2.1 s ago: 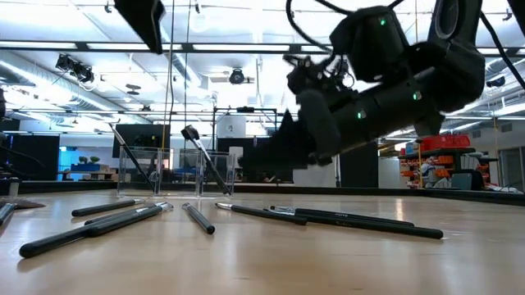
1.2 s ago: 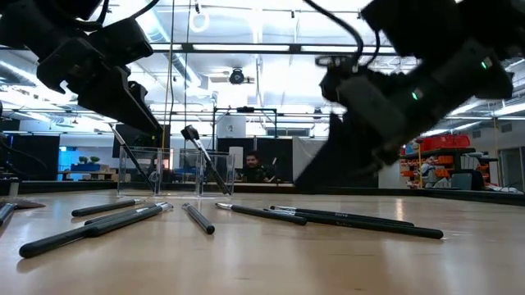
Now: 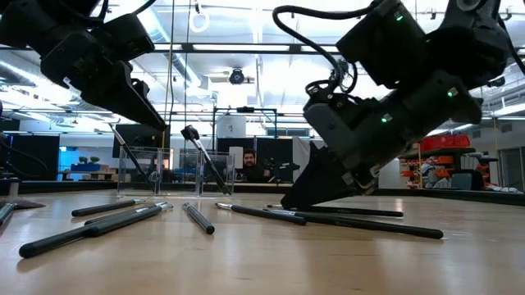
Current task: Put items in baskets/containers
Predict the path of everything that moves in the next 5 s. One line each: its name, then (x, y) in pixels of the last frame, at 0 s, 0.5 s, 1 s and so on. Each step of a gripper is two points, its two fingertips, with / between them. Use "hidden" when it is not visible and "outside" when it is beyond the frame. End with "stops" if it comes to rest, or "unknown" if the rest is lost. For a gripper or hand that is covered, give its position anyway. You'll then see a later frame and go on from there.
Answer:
slim black makeup brush: (336, 211) (311, 208) (290, 207) (275, 209) (270, 211) (264, 211) (255, 211) (255, 211) (258, 210) (264, 207) (264, 206)
long black makeup brush: (354, 222) (354, 222) (354, 222) (354, 222) (354, 222) (350, 223) (344, 225) (341, 225) (320, 224) (310, 220) (319, 219)
black brush with rounded tip: (261, 213) (261, 213) (261, 213) (262, 213) (263, 213) (255, 214) (242, 215) (242, 215) (221, 216) (206, 217) (206, 217)
robot's left gripper: (167, 126)/(160, 122) (187, 128)/(183, 126) (221, 155)/(213, 160) (219, 165)/(212, 170) stops
robot's right gripper: (293, 225)/(294, 225) (265, 202)/(265, 202) (252, 186)/(252, 186) (260, 174)/(265, 176) (273, 194)/(281, 195) (267, 216)/(276, 215) (252, 178)/(261, 179) (257, 198)/(263, 198) (243, 221)/(251, 217) (251, 225)/(262, 220) (265, 223)/(274, 218)

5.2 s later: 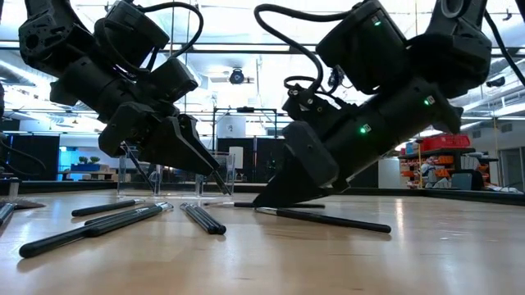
slim black makeup brush: (263, 205) (262, 206) (262, 206) (262, 206) (262, 206) (262, 206) (263, 205) (264, 202) (262, 199) (259, 196) (258, 192)
robot's left gripper: (218, 166)/(211, 170) (218, 166)/(212, 170) (216, 170)/(209, 173) (215, 170)/(210, 173) (218, 165)/(213, 166) (226, 151)/(222, 147) (225, 147)/(216, 140) (222, 175)/(217, 173) (223, 191)/(218, 192) (223, 190)/(220, 190) (225, 187)/(223, 187)
robot's right gripper: (269, 229)/(278, 226) (271, 236)/(276, 228) (263, 232)/(266, 225) (262, 231)/(265, 224) (296, 234)/(295, 227) (282, 237)/(279, 233) (273, 220)/(273, 219) (270, 215)/(270, 215) (266, 203)/(266, 203) (257, 194)/(257, 193) (256, 189)/(256, 189)

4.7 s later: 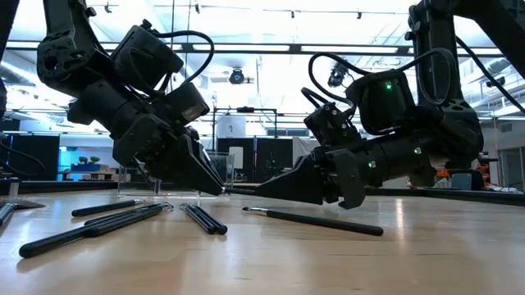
slim black makeup brush: (258, 194) (258, 191) (258, 190) (258, 187) (263, 197) (263, 198) (260, 197) (252, 198) (243, 199) (235, 200) (234, 201)
robot's left gripper: (223, 190)/(220, 190) (228, 183)/(226, 183) (227, 183)/(227, 183) (227, 183)/(227, 183) (201, 155)/(201, 155) (204, 141)/(204, 141) (200, 139)/(200, 139) (196, 138)/(196, 138) (193, 137)/(193, 136) (204, 154)/(202, 153) (210, 198)/(208, 201)
robot's right gripper: (257, 191)/(257, 191) (256, 187)/(256, 187) (255, 185)/(255, 185) (255, 183)/(255, 183) (253, 177)/(253, 177) (258, 145)/(260, 143) (274, 172)/(275, 171) (264, 217)/(264, 214) (257, 219)/(257, 218) (246, 211)/(246, 211) (242, 203)/(242, 203)

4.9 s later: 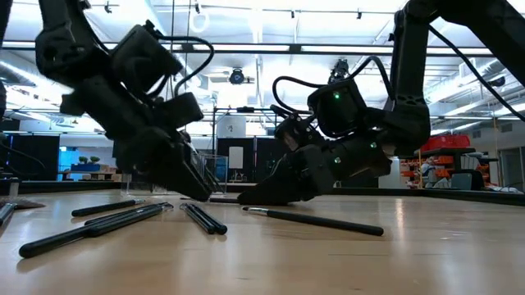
slim black makeup brush: (234, 201) (234, 200) (231, 188) (232, 194) (233, 195) (209, 154) (175, 109) (151, 101) (133, 145) (137, 154) (139, 159)
robot's left gripper: (210, 195)/(208, 198) (208, 201)/(206, 203) (207, 202)/(207, 203) (210, 200)/(208, 201) (210, 199)/(209, 200) (185, 172)/(184, 172) (157, 53)/(156, 53) (131, 93)/(130, 93) (117, 117)/(116, 117) (131, 129)/(124, 131) (156, 88)/(150, 88)
robot's right gripper: (243, 205)/(243, 205) (238, 197)/(238, 197) (235, 187)/(235, 187) (237, 194)/(236, 194) (236, 193)/(236, 193) (247, 145)/(245, 146) (269, 129)/(266, 131) (270, 133)/(268, 137) (270, 134)/(269, 138) (270, 123)/(267, 129) (287, 113)/(293, 125)

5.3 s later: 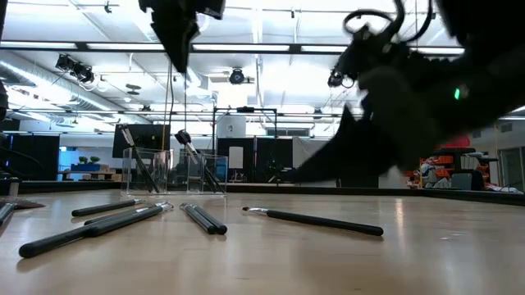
long black makeup brush: (313, 220) (326, 216) (314, 215) (300, 214) (286, 211) (281, 203) (280, 200) (277, 199) (246, 166) (202, 100) (165, 122)
black brush with silver ferrule: (130, 219) (130, 219) (143, 219) (153, 220) stops
robot's left gripper: (185, 73)/(182, 72) (185, 74)/(182, 73) (189, 70)/(184, 65) (244, 123)/(235, 119) (245, 200)/(240, 202) (237, 211)/(232, 213) (233, 213)/(230, 215) (232, 215)/(230, 216) (195, 180)/(194, 180) (174, 76)/(173, 76) (143, 108)/(142, 108)
robot's right gripper: (293, 181)/(301, 181) (278, 224)/(291, 219) (281, 251)/(282, 250) (262, 233)/(262, 232) (242, 205)/(243, 205) (238, 198)/(239, 198) (236, 194)/(237, 194) (234, 195)/(238, 193) (235, 156)/(244, 151) (236, 163)/(244, 158) (239, 173)/(248, 168)

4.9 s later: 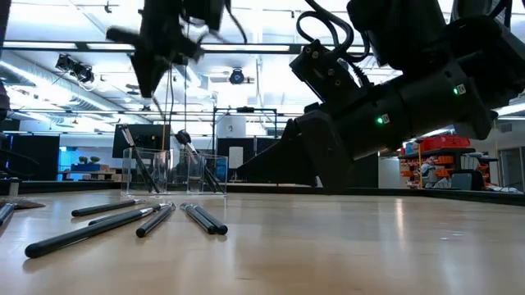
long black makeup brush: (162, 116) (173, 148) (170, 160) stops
black brush with rounded tip: (208, 217) (208, 217) (208, 217) (208, 217) (208, 217) (210, 214) (244, 210) (258, 208) (267, 206) (275, 205) (288, 206)
black brush with silver ferrule: (198, 218) (198, 218) (198, 218) (198, 218) (198, 218) (188, 218) stops
thick black makeup brush: (94, 230) (94, 230) (94, 230) (94, 230) (94, 230) (86, 231) (73, 231) stops
robot's left gripper: (145, 100)/(145, 100) (158, 127)/(155, 127) (153, 116)/(145, 118) (156, 64)/(153, 65) (154, 55)/(150, 55) (154, 55)/(150, 55) (154, 55)/(150, 55) (154, 55)/(150, 55) (156, 55)/(152, 54) (159, 54)/(156, 52) (227, 97)/(225, 90)
robot's right gripper: (239, 172)/(247, 167) (241, 177)/(249, 172) (231, 161)/(240, 161) (198, 177)/(212, 177) (196, 188)/(210, 189) (207, 230)/(220, 223) (213, 198)/(220, 195) (249, 158)/(256, 159) (264, 225)/(276, 218) (258, 237)/(261, 234) (275, 224)/(275, 224)

